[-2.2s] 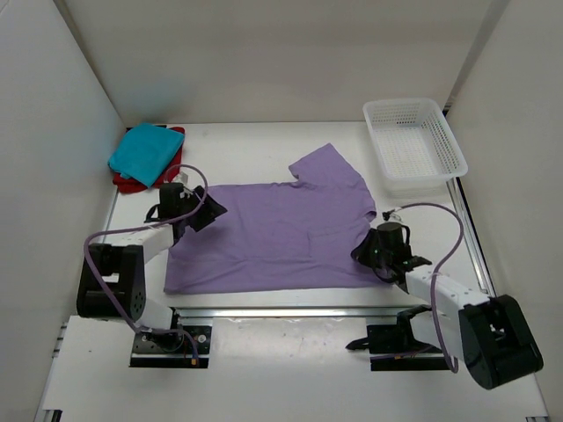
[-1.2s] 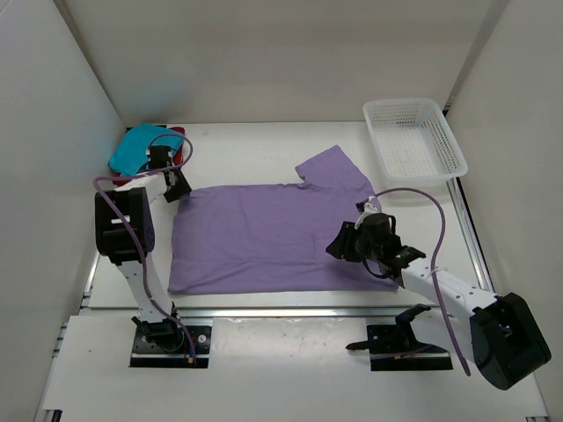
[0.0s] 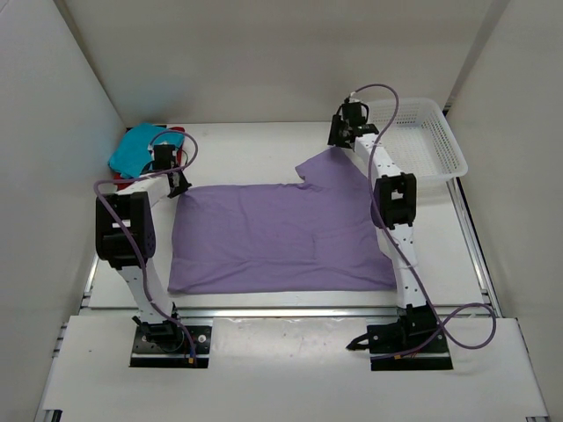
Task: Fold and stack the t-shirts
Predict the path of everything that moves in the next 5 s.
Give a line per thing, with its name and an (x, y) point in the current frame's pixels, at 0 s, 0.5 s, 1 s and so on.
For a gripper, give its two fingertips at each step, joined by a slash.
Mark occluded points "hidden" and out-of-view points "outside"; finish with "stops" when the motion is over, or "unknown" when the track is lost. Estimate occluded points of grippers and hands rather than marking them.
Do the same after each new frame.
purple t-shirt: (283, 232) (284, 231) (284, 231) (281, 238) (280, 244) (281, 250) stops
robot's left gripper: (181, 190)/(181, 190) (181, 191)/(181, 191) (179, 184)/(179, 184) (184, 187)/(184, 187) (172, 199)/(172, 199) (164, 216)/(164, 216) (154, 234)/(170, 221) (199, 223)/(213, 217) (220, 241)/(242, 235) (217, 243)/(237, 235) (220, 238)/(240, 231)
robot's right gripper: (332, 142)/(343, 144) (337, 149)/(339, 149) (345, 136)/(346, 136) (358, 196)/(360, 196) (366, 216)/(368, 216) (375, 246)/(377, 247) (368, 253)/(376, 257) (339, 240)/(347, 241) (327, 226)/(337, 227) (331, 231)/(333, 232) (319, 257)/(322, 257)

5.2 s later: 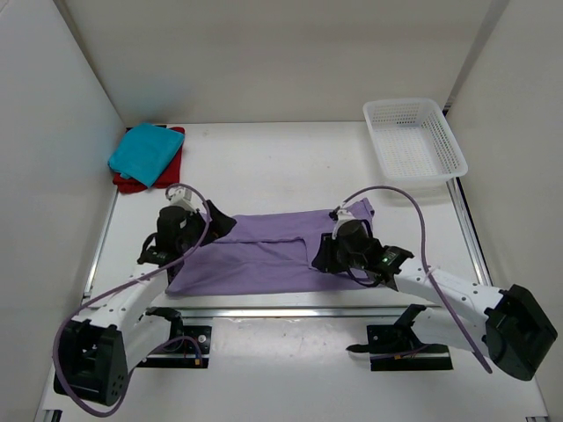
purple t-shirt: (279, 251) (279, 251) (279, 251) (279, 251) (279, 251) (279, 251) (279, 251) (279, 252) (276, 245) (266, 215) (262, 204)
robot's left gripper: (214, 229)/(233, 221) (192, 222)/(198, 218) (168, 247)/(175, 240) (165, 249)/(171, 242) (159, 246)/(171, 233) (165, 243)/(171, 236) (167, 231)/(167, 231) (166, 254)/(170, 249) (184, 229)/(205, 217) (218, 241)/(237, 233) (226, 251)/(244, 245)
robot's right gripper: (313, 262)/(319, 261) (334, 251)/(336, 251) (336, 253)/(338, 253) (343, 257)/(345, 258) (336, 248)/(337, 248) (336, 253)/(337, 253) (336, 251)/(337, 252) (340, 252)/(341, 253) (331, 234)/(332, 235) (291, 154)/(292, 155) (289, 187)/(291, 187)

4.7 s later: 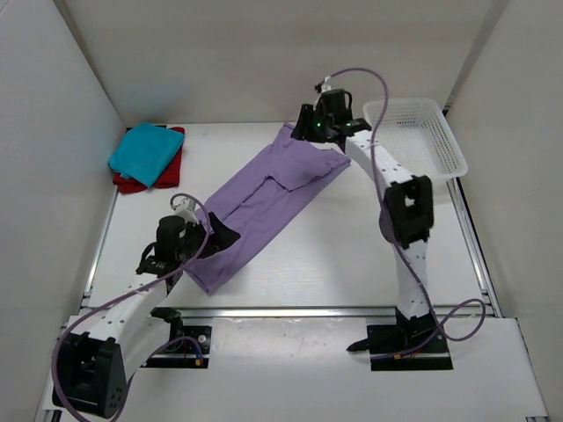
purple t-shirt: (262, 204) (262, 204) (262, 204) (262, 204) (271, 208) (295, 219) (295, 219) (295, 219) (295, 219) (295, 219) (295, 213)
robot's left gripper: (220, 242)/(238, 235) (221, 251)/(240, 245) (211, 250)/(231, 245) (212, 251)/(232, 246) (210, 248)/(231, 244) (227, 265)/(251, 268) (223, 276)/(247, 277) (232, 278)/(239, 277) (241, 280)/(246, 280) (242, 289)/(242, 289) (250, 243)/(250, 243)
robot's right gripper: (291, 136)/(301, 137) (277, 243)/(285, 242) (250, 247)/(257, 248) (264, 244)/(273, 245) (280, 247)/(282, 247) (330, 254)/(341, 256) (313, 301)/(324, 301) (313, 303)/(316, 304) (312, 300)/(316, 301) (313, 306)/(315, 306) (324, 251)/(326, 251)

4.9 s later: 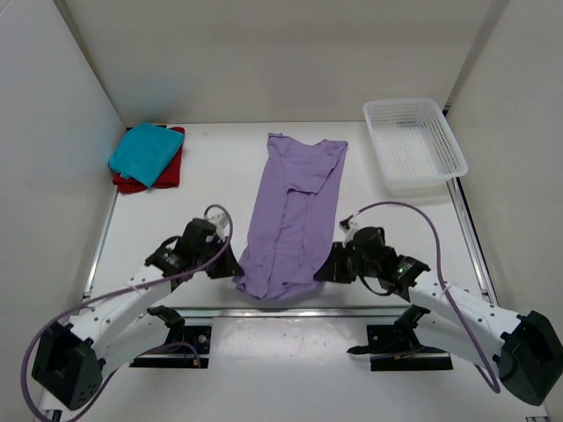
purple t-shirt: (295, 217) (298, 198) (298, 191) (298, 190) (297, 193) (290, 212) (290, 212) (290, 212) (289, 212) (288, 211) (284, 210)
robot's left gripper: (242, 272)/(242, 272) (265, 187)/(265, 187) (262, 180)/(262, 180) (250, 189)/(263, 184) (261, 227)/(271, 224) (254, 246)/(266, 244) (254, 245)/(273, 240) (254, 256)/(260, 254) (249, 252)/(256, 250) (260, 251)/(267, 248) (253, 256)/(261, 253)
robot's right gripper: (314, 276)/(316, 277) (340, 212)/(341, 213) (335, 196)/(336, 197) (329, 197)/(332, 198) (321, 237)/(323, 237) (321, 248)/(323, 248) (285, 235)/(286, 234) (287, 228)/(288, 227) (289, 189)/(290, 189) (278, 230)/(280, 229) (278, 194)/(279, 194)

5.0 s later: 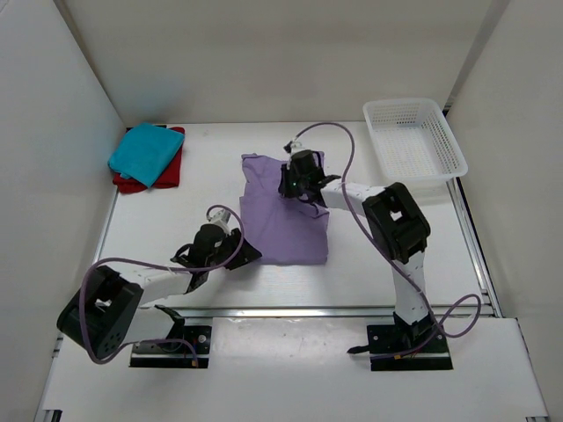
purple t-shirt: (284, 210) (284, 210) (284, 210) (284, 210) (284, 210) (284, 210) (285, 215) (286, 213) (291, 198) (284, 182) (278, 171)
robot's left gripper: (253, 256)/(261, 254) (249, 253)/(257, 250) (247, 258)/(255, 255) (227, 261)/(249, 256) (234, 263)/(242, 261) (243, 258)/(243, 258) (239, 259)/(239, 259) (238, 267)/(238, 267) (250, 172)/(250, 172) (238, 156)/(238, 156) (221, 155)/(231, 148)
robot's right gripper: (279, 190)/(281, 190) (307, 219)/(309, 219) (320, 192)/(322, 192) (318, 227)/(325, 228) (326, 259)/(334, 260) (322, 258)/(327, 258) (324, 260)/(326, 260) (326, 274)/(328, 273) (335, 173)/(337, 173) (317, 137)/(319, 137) (317, 134)/(318, 135)

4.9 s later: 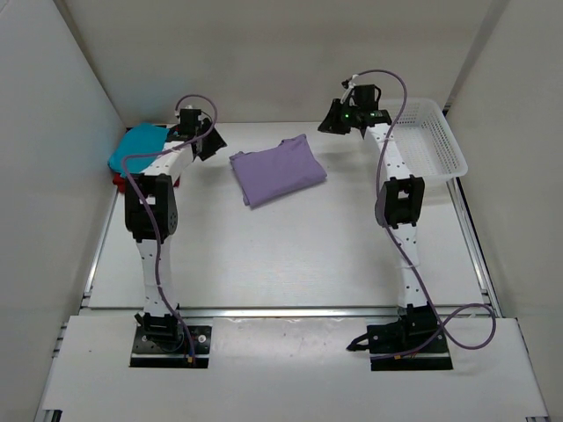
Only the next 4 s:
purple t-shirt: (278, 171) (279, 171) (278, 172) (277, 173) (274, 170) (259, 156) (245, 142) (188, 144) (162, 148)
robot's left gripper: (216, 152)/(226, 145) (267, 194)/(276, 189) (258, 200)/(268, 193) (228, 181)/(241, 173) (232, 186)/(244, 179) (254, 175)/(254, 175) (245, 133)/(245, 133) (131, 144)/(146, 131) (133, 191)/(143, 169)
robot's right gripper: (317, 130)/(320, 131) (291, 155)/(293, 155) (300, 171)/(301, 171) (300, 165)/(302, 165) (304, 186)/(309, 187) (302, 169)/(315, 169) (314, 214)/(325, 216) (309, 220)/(319, 221) (302, 246)/(322, 243)

